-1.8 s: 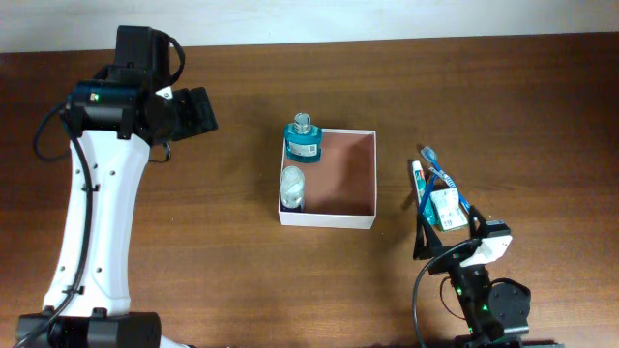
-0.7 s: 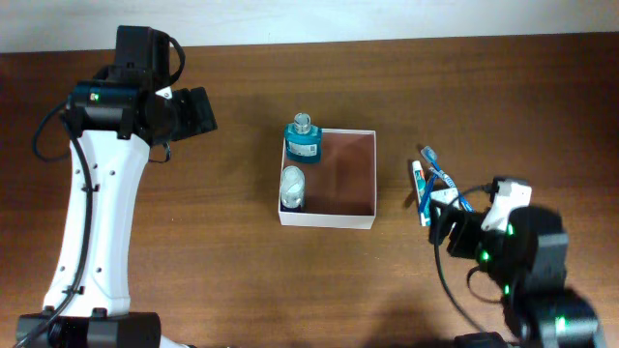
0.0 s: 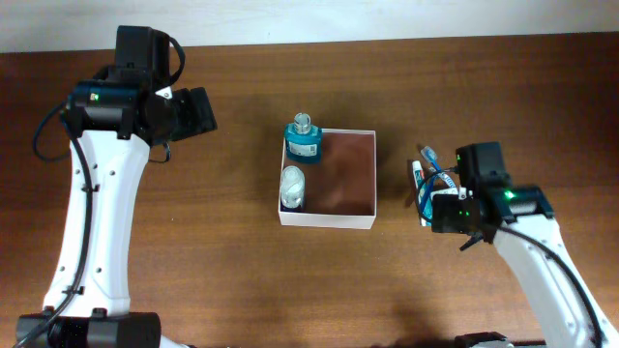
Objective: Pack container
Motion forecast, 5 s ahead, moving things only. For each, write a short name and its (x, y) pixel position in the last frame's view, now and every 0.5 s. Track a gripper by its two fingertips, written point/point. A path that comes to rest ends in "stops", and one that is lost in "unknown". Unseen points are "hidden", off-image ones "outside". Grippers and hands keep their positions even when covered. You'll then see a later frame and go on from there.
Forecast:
green and white soap packet: (449, 209) (449, 209) hidden hidden hidden hidden hidden hidden (408, 180) hidden hidden
robot's right gripper: (441, 216)/(485, 219) (437, 220)/(476, 221) (429, 212)/(466, 209) (428, 216)/(464, 210) (434, 212)/(466, 207) (432, 213)/(465, 208) (440, 215)/(457, 212) (443, 191)/(458, 190) (397, 178)/(410, 179) (343, 183)/(357, 182) (372, 186)/(388, 184)

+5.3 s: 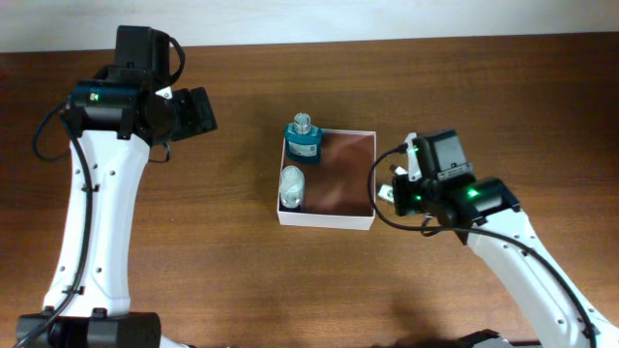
green and white soap packet: (394, 196) (397, 215) (395, 215) (395, 215) (395, 215) (395, 215) (396, 214) (392, 193) (356, 171) (340, 167) (344, 176)
robot's right gripper: (397, 190)/(414, 188) (414, 199)/(432, 192) (402, 220)/(418, 212) (388, 223)/(410, 206) (387, 226)/(408, 207) (388, 234)/(405, 218) (393, 228)/(402, 221) (387, 193)/(393, 191) (342, 172)/(348, 171) (334, 171)/(341, 171) (340, 179)/(347, 178)

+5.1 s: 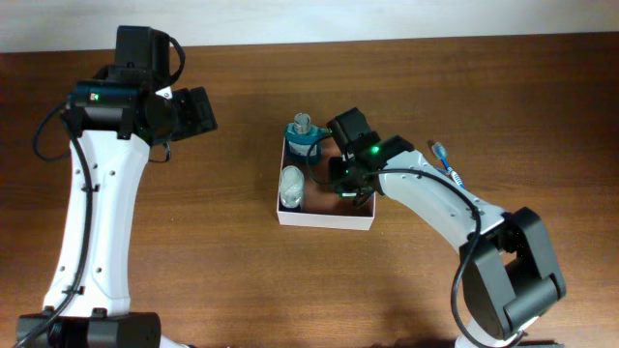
robot's right gripper: (341, 180)/(348, 179) (338, 180)/(351, 180) (357, 167)/(371, 166) (428, 165)/(480, 175) (432, 173)/(467, 180) (428, 180)/(454, 185) (428, 173)/(449, 178) (429, 173)/(448, 178) (423, 182)/(445, 188) (426, 186)/(448, 192) (428, 191)/(444, 196)

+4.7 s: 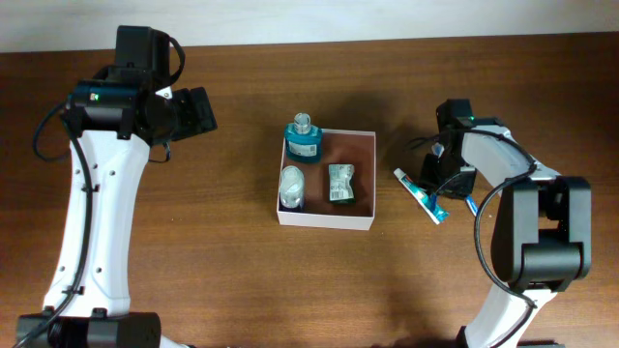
blue razor: (435, 191) (437, 192) (438, 192) (442, 187) (422, 179) (379, 177) (355, 179) (351, 182) (350, 184) (353, 184) (356, 182)
robot's right gripper: (425, 189)/(447, 195) (430, 192)/(441, 195) (435, 193)/(436, 194) (438, 196)/(438, 196) (425, 170)/(426, 170) (364, 172)/(364, 172) (349, 173)/(349, 173) (345, 175)/(345, 175) (342, 180)/(347, 180) (335, 173)/(346, 173) (380, 161)/(394, 159)

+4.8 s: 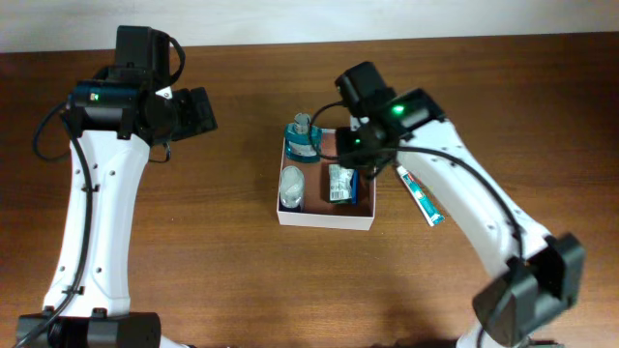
teal and white toothpaste tube: (420, 196) (420, 196) (420, 196) (420, 196) (420, 196) (420, 196) (420, 196) (419, 196) (412, 189) (400, 172) (388, 155)
robot's right gripper: (349, 157)/(363, 155) (410, 161)/(426, 159) (416, 186)/(430, 183) (410, 191)/(431, 186) (408, 192)/(427, 186) (407, 202)/(423, 195) (406, 199)/(422, 193) (406, 198)/(421, 192) (410, 200)/(417, 197) (416, 198)/(416, 197) (401, 154)/(402, 154)

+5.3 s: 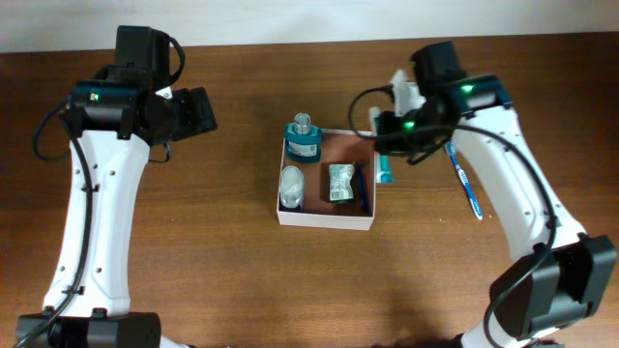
teal and white toothpaste tube: (381, 145) (361, 159) (352, 170) (352, 177) (353, 177) (355, 181) (356, 188) stops
robot's right gripper: (375, 147)/(375, 147) (352, 157)/(352, 157) (351, 175)/(352, 175) (351, 176)/(351, 176) (350, 179)/(351, 179) (343, 178)/(354, 179) (341, 155)/(362, 154) (451, 154)/(481, 159) (453, 178)/(496, 185) (448, 178)/(491, 182) (443, 188)/(486, 188)

